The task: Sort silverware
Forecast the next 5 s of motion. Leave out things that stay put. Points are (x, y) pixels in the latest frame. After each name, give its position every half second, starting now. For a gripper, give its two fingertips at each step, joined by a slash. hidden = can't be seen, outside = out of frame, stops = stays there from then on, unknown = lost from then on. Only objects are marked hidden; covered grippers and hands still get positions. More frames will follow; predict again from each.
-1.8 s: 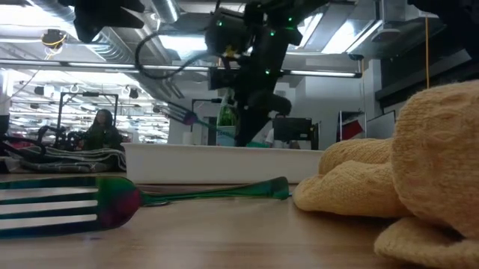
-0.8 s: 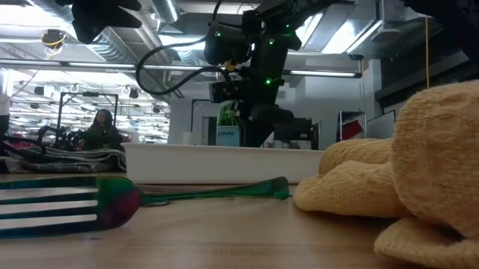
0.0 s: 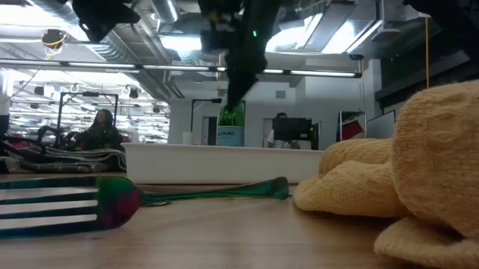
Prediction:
iridescent fork: (133, 201) (133, 201) (133, 201) (133, 201) (133, 201) (134, 193) (134, 183) (132, 149) (176, 109) (204, 128) (208, 130)
robot's left gripper: (139, 18)/(134, 2) (157, 24)/(149, 5) (157, 40)/(152, 23) (162, 60)/(159, 49) (163, 60)/(160, 49) (163, 60)/(160, 49) (163, 60)/(160, 49) (162, 61)/(160, 49) (159, 58)/(157, 46) stops
robot's right gripper: (229, 107)/(229, 106) (227, 45)/(226, 51) (256, 27)/(249, 37) (250, 44)/(238, 55) (249, 129)/(237, 132) (271, 177)/(259, 175) (270, 187)/(268, 187) (252, 155)/(252, 155) (260, 104)/(259, 105) (266, 118)/(265, 118) (256, 120)/(256, 120)

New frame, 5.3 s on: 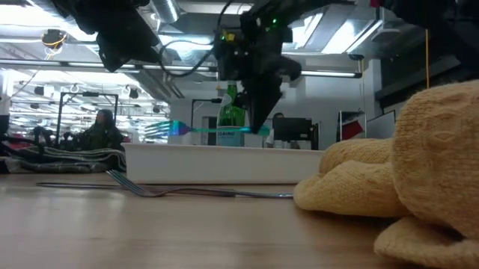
robot's left gripper: (159, 59)/(158, 45) (160, 58)/(159, 44) (160, 58)/(159, 44) (165, 46)/(163, 30) (164, 99)/(157, 88) (176, 157)/(167, 155) (176, 180)/(167, 181) (187, 173)/(180, 174) (187, 171)/(178, 171) (193, 193)/(186, 197) (184, 200)/(177, 204)
robot's right gripper: (254, 125)/(254, 125) (253, 149)/(253, 149) (253, 152)/(250, 153) (256, 142)/(253, 143) (250, 91)/(248, 93) (254, 43)/(252, 48) (283, 19)/(279, 27) (292, 12)/(287, 20) stops

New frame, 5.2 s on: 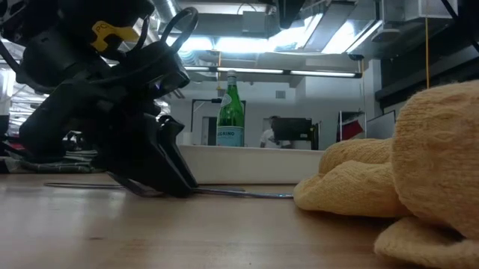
iridescent fork: (199, 190) (204, 191) (213, 145) (224, 81) (216, 123) (214, 141) hidden hidden hidden hidden hidden
robot's left gripper: (185, 200)/(177, 205) (185, 199)/(185, 200) (197, 149)/(197, 148) (225, 74)/(225, 74) (211, 122)/(211, 122) (206, 149)/(207, 149) (203, 163)/(205, 163) (203, 162)/(207, 161) stops
robot's right gripper: (292, 12)/(287, 20) (294, 0)/(289, 10) outside outside outside (415, 8)/(417, 17) (436, 79)/(437, 86) (461, 153)/(462, 154) (470, 182)/(472, 183) (469, 180)/(473, 183) (478, 175)/(478, 175)

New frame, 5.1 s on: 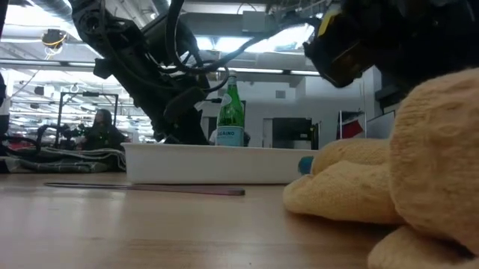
iridescent fork: (397, 166) (374, 118) (291, 108) (199, 93) (178, 69) (160, 50) (157, 45) (152, 41) (153, 38) (160, 51) (176, 87)
robot's left gripper: (206, 160)/(210, 158) (225, 132)/(229, 128) (204, 77)/(206, 70) (177, 67)/(180, 56) (165, 60)/(165, 46) (167, 61)/(167, 48) (167, 56)/(166, 44) (164, 50)/(164, 50) (163, 51)/(163, 51) (161, 70)/(161, 70) (169, 120)/(169, 120)
robot's right gripper: (477, 164)/(477, 164) (417, 111)/(417, 111) (281, 104)/(281, 104) (197, 72)/(197, 72) (175, 51)/(175, 51) (168, 40)/(168, 40) (161, 30)/(161, 30) (158, 26)/(158, 26) (150, 24)/(158, 34) (211, 31)/(221, 41) (259, 34)/(267, 41)

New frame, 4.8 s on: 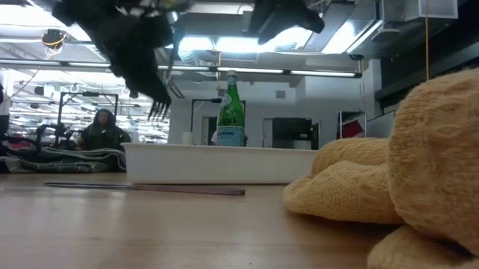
iridescent fork: (168, 72) (187, 109) (204, 124) hidden hidden hidden hidden hidden hidden hidden hidden
robot's left gripper: (169, 101)/(169, 101) (174, 140)/(174, 140) (181, 150)/(181, 150) (182, 150)/(182, 150) (183, 149)/(182, 150) (185, 121)/(185, 120) (168, 104)/(166, 99) (161, 100)/(158, 95) stops
robot's right gripper: (248, 31)/(257, 39) (267, 39)/(275, 46) (274, 44)/(282, 49) (275, 44)/(282, 49) (287, 43)/(293, 50) (309, 47)/(316, 54) (374, 83)/(382, 84) (455, 142)/(464, 138) (460, 185)/(476, 185) (462, 197)/(474, 196) (459, 193)/(460, 193)

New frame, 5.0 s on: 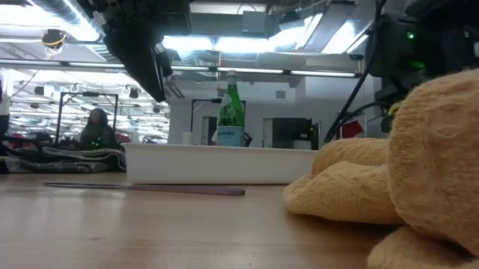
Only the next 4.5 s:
dark metal utensil: hidden hidden hidden (306, 70) (247, 98) (240, 134) hidden hidden hidden hidden
robot's left gripper: (162, 100)/(158, 94) (161, 101)/(157, 95) (158, 102)/(156, 96) (106, 112)/(103, 106) (79, 106)/(76, 99) (72, 104)/(69, 97) (73, 103)/(71, 96) (121, 81)/(119, 70) (147, 91)/(145, 84) (156, 139)/(150, 137)
robot's right gripper: (459, 193)/(460, 193) (445, 162)/(446, 162) (400, 99)/(400, 99) (299, 62)/(299, 63) (239, 86)/(238, 86) (237, 135)/(236, 134) (235, 145)/(235, 144) (234, 142)/(233, 140) (254, 96)/(253, 97) (272, 50)/(270, 56)

